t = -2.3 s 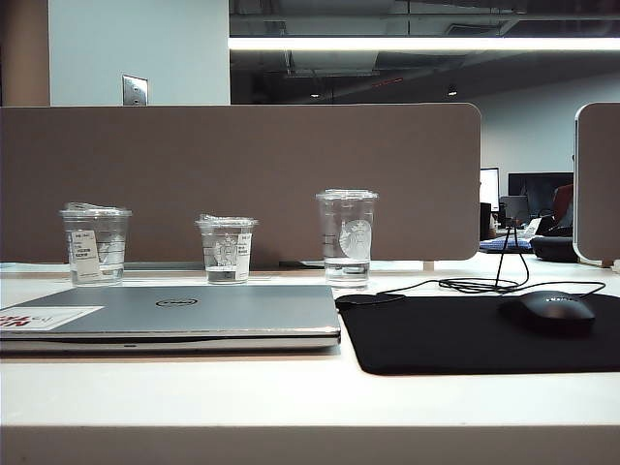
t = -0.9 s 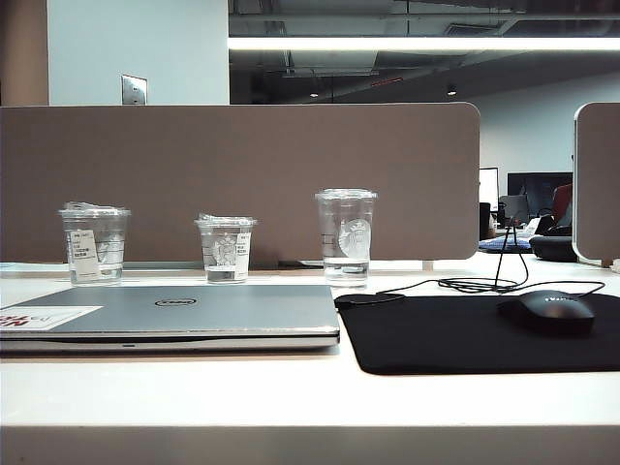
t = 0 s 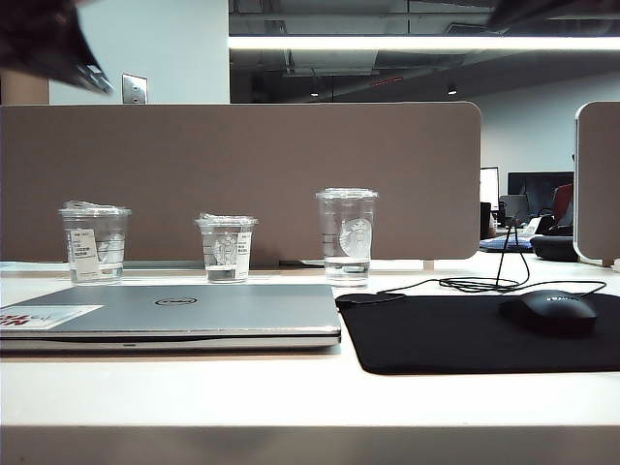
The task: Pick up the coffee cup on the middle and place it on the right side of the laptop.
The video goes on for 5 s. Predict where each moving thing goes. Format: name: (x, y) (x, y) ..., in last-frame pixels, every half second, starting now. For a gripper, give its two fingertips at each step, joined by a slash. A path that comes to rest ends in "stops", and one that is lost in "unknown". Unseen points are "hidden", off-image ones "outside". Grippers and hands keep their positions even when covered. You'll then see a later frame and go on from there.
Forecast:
small clear lidded cup with label: (227, 249) (227, 249) (227, 249) (227, 249) (227, 249) (227, 249) (229, 249) (230, 249) (232, 250) (236, 238) (243, 211)
robot's left gripper: (107, 84)/(108, 83) (114, 109)/(168, 93) (151, 193)/(206, 181) (183, 221)/(234, 213) (194, 246)/(243, 240) (202, 255)/(250, 250) (205, 249)/(252, 245) (212, 252)/(258, 246) (221, 247)/(249, 244) (226, 247)/(254, 243) (234, 208)/(261, 205)
robot's right gripper: (494, 30)/(494, 30) (473, 28)/(473, 28) (455, 67)/(455, 67) (441, 122)/(441, 122) (439, 125)/(439, 125) (440, 136)/(440, 136) (439, 160)/(439, 160) (439, 164)/(439, 164) (440, 164)/(440, 164) (442, 165)/(442, 165) (450, 160)/(450, 160)

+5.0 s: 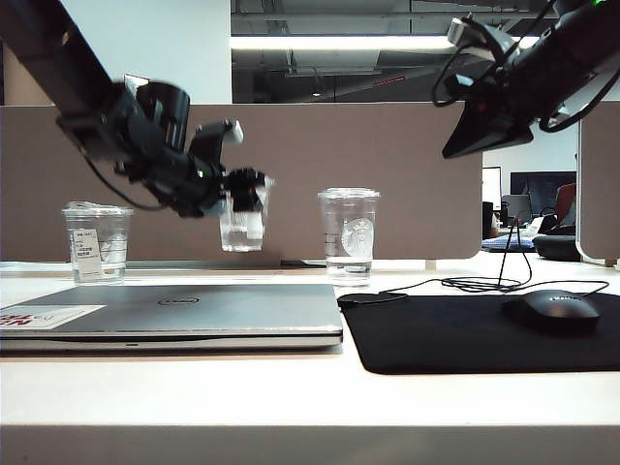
small clear lidded cup with label: (243, 213) (261, 128) (315, 82) (391, 158) (428, 235) (439, 265) stops
robot's left gripper: (234, 210)/(261, 207) (247, 133)/(272, 123) (308, 100)/(327, 72) (391, 181)/(418, 168) (426, 262)/(479, 250) (402, 304)/(468, 297) (354, 171)/(417, 147) outside (59, 51)/(60, 51) outside outside
robot's right gripper: (450, 161)/(450, 161) (458, 137)/(458, 137) (503, 91)/(503, 91) (554, 54)/(554, 54) (561, 59)/(561, 59) (561, 59)/(561, 59) (567, 37)/(567, 37) outside outside outside outside

